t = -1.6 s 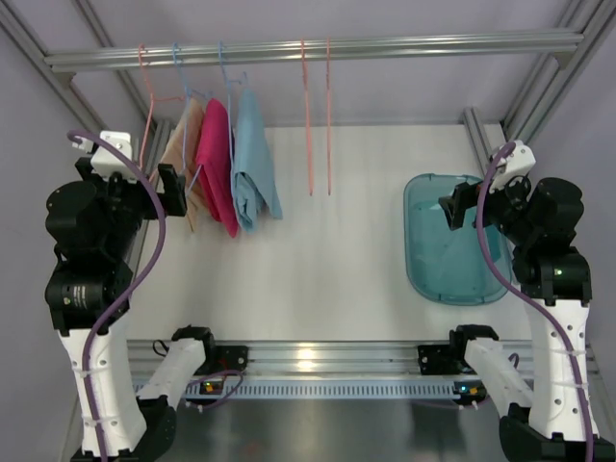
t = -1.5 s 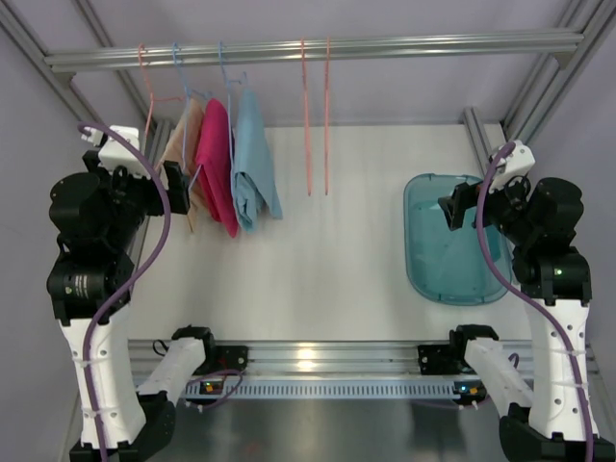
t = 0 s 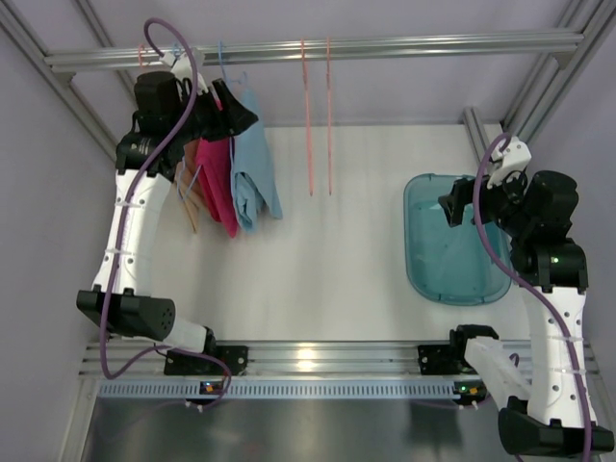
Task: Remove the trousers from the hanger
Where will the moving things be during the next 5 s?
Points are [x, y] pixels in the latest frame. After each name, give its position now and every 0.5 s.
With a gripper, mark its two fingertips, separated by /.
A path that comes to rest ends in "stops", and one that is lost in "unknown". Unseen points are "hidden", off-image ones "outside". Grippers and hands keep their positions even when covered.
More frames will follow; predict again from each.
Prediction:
light blue trousers: [254, 168] [264, 166] [270, 162] [262, 158] [253, 170] [250, 178] [246, 184] [252, 179] [248, 178] [247, 174] [239, 175]
blue wire hanger: [234, 125] [243, 122] [249, 118] [241, 110] [233, 128] [229, 137] [226, 144] [225, 137] [225, 134] stops
robot's left gripper: [238, 121]/[256, 118] [256, 115]/[256, 115] [260, 109]/[260, 109] [250, 91]/[250, 91] [244, 116]/[244, 116] [239, 125]/[240, 125] [237, 123]/[237, 123] [236, 118]/[236, 118] [236, 113]/[236, 113] stops
robot's right gripper: [441, 197]/[479, 187] [442, 198]/[480, 187] [442, 199]/[480, 187] [441, 199]/[478, 188] [430, 202]/[465, 188] [369, 194]/[396, 168] [277, 182]/[305, 152] [254, 190]/[281, 161] [242, 192]/[268, 162] [238, 178]/[268, 151] [231, 183]/[257, 155]

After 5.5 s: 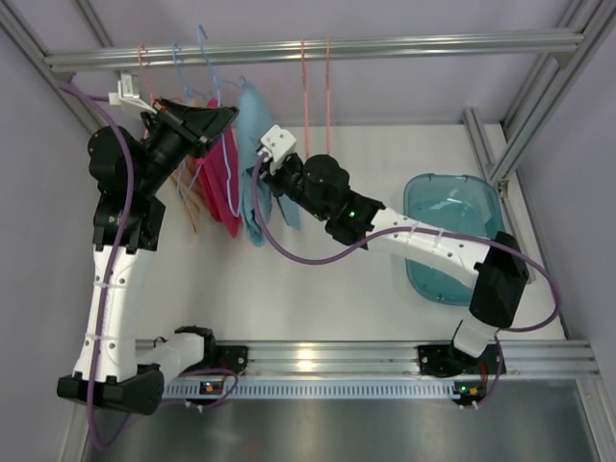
light blue trousers: [262, 167] [271, 179] [282, 175] [283, 170] [297, 181] [333, 209] [411, 219] [472, 233] [457, 245] [448, 233] [446, 233]
blue wire hanger: [234, 130] [242, 141] [254, 140] [251, 151] [246, 163] [247, 170] [256, 166] [261, 154] [255, 146] [256, 133] [269, 113]
robot's left gripper: [235, 108]/[235, 108] [238, 126]/[239, 126] [238, 133]/[238, 133] [235, 149]/[235, 149] [233, 163]/[234, 163] [238, 168]/[238, 168] [246, 168]/[246, 168] [250, 151]/[251, 151] [244, 147]/[244, 147] [241, 131]/[241, 131] [266, 112]/[266, 112]
robot's right gripper: [255, 160]/[256, 159] [271, 158]/[272, 157] [284, 152]/[284, 152] [283, 135]/[283, 134] [300, 128]/[300, 128] [337, 165]/[337, 164] [436, 157]/[437, 156] [519, 194]/[520, 194] [483, 212]/[484, 212] [442, 190]/[463, 187] [438, 168]/[478, 166]

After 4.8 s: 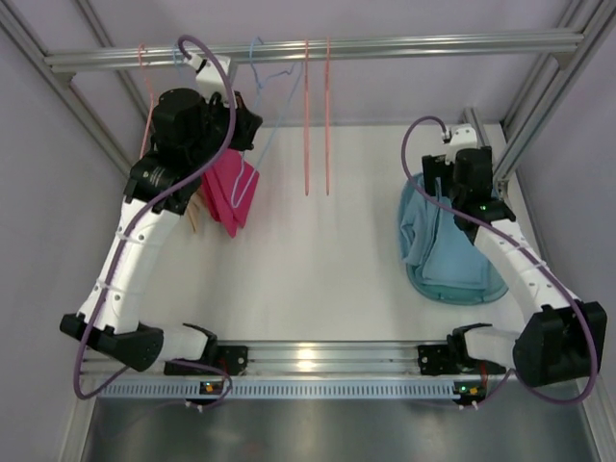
blue wire hanger: [264, 116] [277, 108] [297, 113] stops
magenta trousers: [224, 170] [224, 170] [224, 170] [224, 170] [224, 170] [224, 170] [230, 174] [235, 172] [235, 158] [241, 153] [244, 170]
blue wire hanger: [193, 128] [193, 128] [193, 128] [193, 128] [193, 128] [193, 128] [202, 128] [207, 126] [214, 113] [218, 114] [218, 135]
robot's left gripper: [258, 119]/[258, 119] [277, 107]/[277, 107] [288, 110]/[299, 113] [226, 111]/[255, 117] [162, 120]/[191, 116] [187, 129]/[203, 122] [206, 115]/[211, 110] [214, 111]/[215, 109] [217, 97]/[217, 96] [229, 107]/[229, 106] [231, 127]/[232, 127]
robot's right gripper: [435, 177]/[473, 172] [444, 165]/[485, 165] [443, 170]/[484, 169] [443, 167]/[484, 166] [438, 165]/[479, 164] [439, 166]/[480, 165] [439, 166]/[479, 165] [438, 166]/[478, 165] [436, 167]/[476, 165] [418, 174]/[454, 165] [352, 165]/[380, 142]

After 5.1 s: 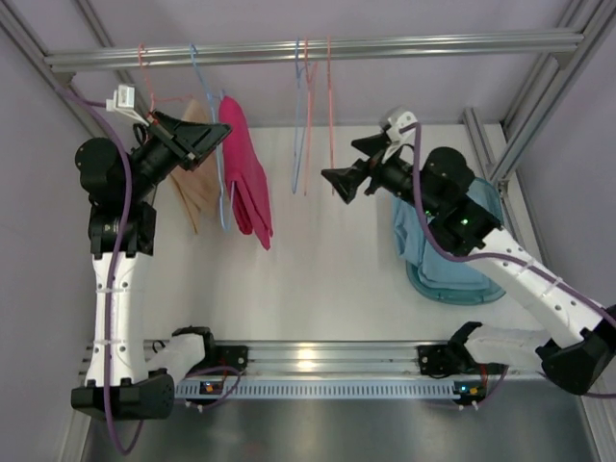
magenta trousers: [244, 174] [238, 174] [238, 174] [235, 171] [240, 164] [257, 165] [291, 183] [333, 199] [375, 215] [453, 242] [505, 271]
blue wire hanger: [218, 141] [214, 135] [213, 134] [213, 132] [214, 130] [222, 135] [232, 151] [235, 169] [238, 187] [240, 192] [246, 187]
robot's left gripper: [229, 126]/[229, 125] [223, 119]/[223, 118] [222, 117]/[223, 117] [221, 114]/[221, 113] [221, 112]/[221, 112] [223, 120]/[223, 119] [229, 145]/[229, 144] [235, 175]/[236, 175] [237, 186]/[238, 186] [238, 188]/[239, 188] [246, 186]/[247, 185]
robot's right gripper: [323, 170]/[351, 145] [250, 203]/[275, 171] [236, 188]/[258, 163] [231, 175]/[255, 151] [243, 158]/[250, 152] [256, 145]/[256, 145] [274, 136]/[274, 135] [291, 124]/[292, 124] [361, 153]/[361, 152] [472, 199]/[472, 199] [552, 234]/[552, 234]

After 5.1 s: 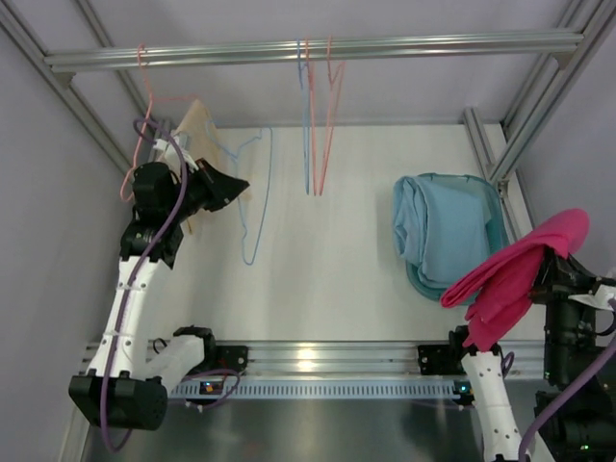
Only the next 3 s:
magenta trousers: [512, 275] [484, 256] [457, 229] [456, 224] stops
blue wire hanger: [246, 187] [239, 172] [228, 163] [240, 138] [255, 110] [276, 114] [280, 115]
robot's left gripper: [246, 184]/[247, 184] [237, 177]/[237, 178] [226, 175]/[227, 175] [236, 137]/[237, 137] [260, 107]/[261, 108] [277, 113]/[279, 114] [254, 115]/[288, 124]
robot's right gripper: [553, 238]/[553, 238] [521, 213]/[521, 213] [472, 173]/[473, 173] [449, 168]/[486, 172] [454, 170]/[494, 173] stops

